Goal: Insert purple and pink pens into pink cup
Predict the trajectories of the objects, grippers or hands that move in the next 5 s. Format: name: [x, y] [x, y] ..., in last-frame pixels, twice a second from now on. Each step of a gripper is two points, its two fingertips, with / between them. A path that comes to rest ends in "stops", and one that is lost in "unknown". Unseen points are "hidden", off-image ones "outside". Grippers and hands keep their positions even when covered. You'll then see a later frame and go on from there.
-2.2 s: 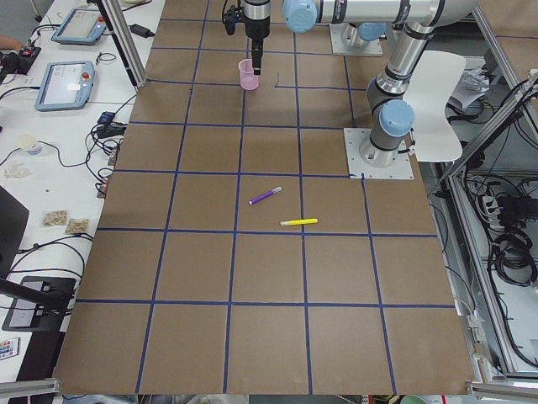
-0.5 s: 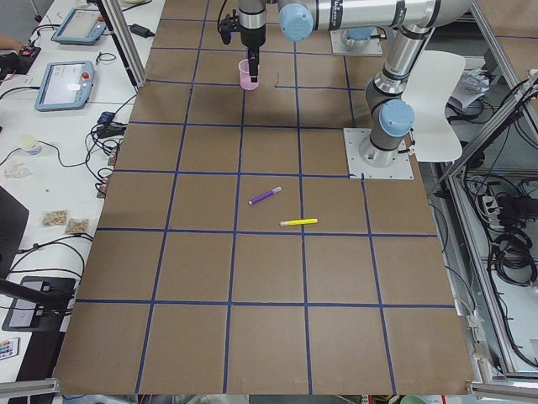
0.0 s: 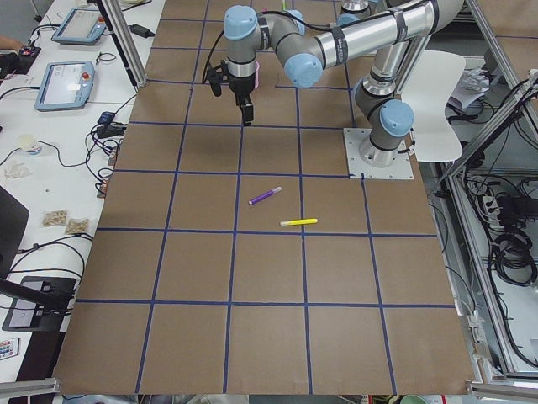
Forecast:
purple pen: [265, 195] [265, 195] [265, 195] [265, 195] [265, 195] [265, 195] [265, 196] [266, 196] [264, 194] [255, 191] [251, 187]
pink pen: hidden hidden hidden [263, 14] [262, 13] [260, 11] [254, 9] [244, 6] [238, 20] [241, 34] [244, 45]
robot's left gripper: [247, 125]/[240, 106] [251, 164]/[240, 145] [257, 188]/[244, 169] [258, 197]/[246, 179] [259, 203]/[247, 186] [259, 206]/[248, 190] [258, 207]/[249, 193] [257, 206]/[250, 196] [254, 202]/[252, 198] [243, 199]/[241, 196] [238, 193]/[236, 190]
robot's right gripper: outside [266, 1]/outside [269, 7]/[254, 5] [269, 11]/[256, 9] [267, 13]/[259, 12] [264, 12]/[261, 12] [257, 6]/[254, 5] [246, 6]/[243, 5] [242, 17]/[238, 16] [244, 30]/[240, 29] [249, 41]/[245, 41]

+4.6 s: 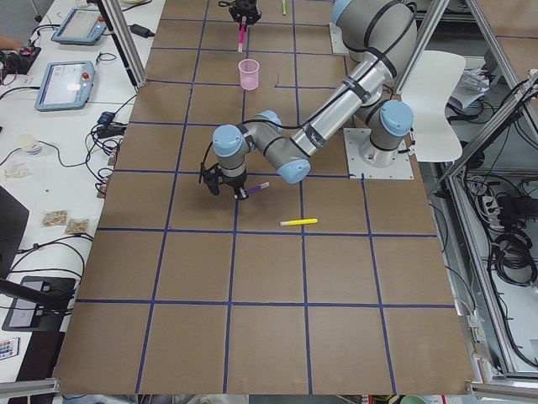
purple pen: [253, 190] [251, 187] [249, 183] [246, 180] [242, 168] [237, 133] [231, 97] [231, 76] [237, 69] [243, 62] [247, 64]
pink pen: [242, 37] [244, 47] [246, 58] [248, 66] stops
robot's left gripper: [241, 198]/[239, 194] [238, 193]/[236, 189] [236, 191]/[234, 187] [233, 186]/[231, 182] [228, 177]/[226, 174] [210, 139]/[209, 135] [211, 96]/[209, 93] [223, 70]/[221, 67] [233, 61]/[231, 59] [233, 62]/[231, 60] [237, 66]/[235, 63]
robot's right gripper: [245, 32]/[241, 31] [249, 44]/[245, 43] [250, 53]/[246, 53] [251, 55]/[243, 55] [249, 44]/[237, 42] [245, 6]/[234, 2] outside outside outside outside outside

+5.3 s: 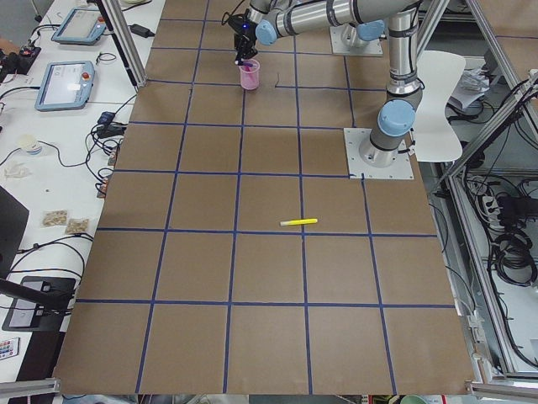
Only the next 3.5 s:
robot's left gripper: [240, 66]/[237, 64] [243, 66]/[239, 61] [245, 64]/[234, 51] [232, 70]/[224, 56] [233, 76]/[229, 62] [242, 74]/[240, 58] [249, 81]/[250, 65] [254, 79]/[256, 63]

